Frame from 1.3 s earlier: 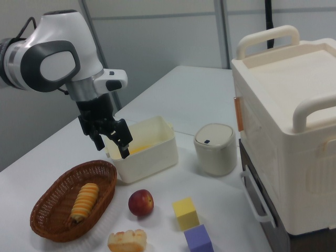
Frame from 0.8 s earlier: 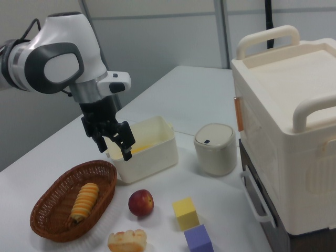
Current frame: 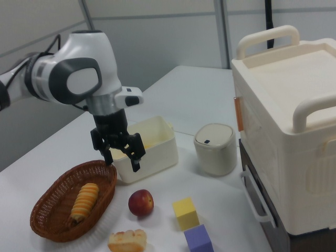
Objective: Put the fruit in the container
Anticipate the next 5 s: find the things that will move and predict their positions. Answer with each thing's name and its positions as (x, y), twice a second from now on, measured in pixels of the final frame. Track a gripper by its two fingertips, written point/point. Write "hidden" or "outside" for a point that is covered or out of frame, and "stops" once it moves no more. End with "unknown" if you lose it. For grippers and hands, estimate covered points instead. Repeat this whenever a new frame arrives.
red apple: (141, 203) (141, 203) (141, 203) (143, 202) (144, 202) (145, 180) (141, 149) (134, 131) hidden hidden hidden
gripper: (137, 170)/(112, 164) (149, 189)/(124, 183) (147, 200)/(122, 196) (150, 205)/(126, 202) (153, 206)/(135, 204) (155, 188)/(136, 187) (151, 147)/(134, 146) (139, 135)/(124, 134) (138, 136)/(119, 134) (145, 135)/(126, 132) (140, 157)/(120, 153)

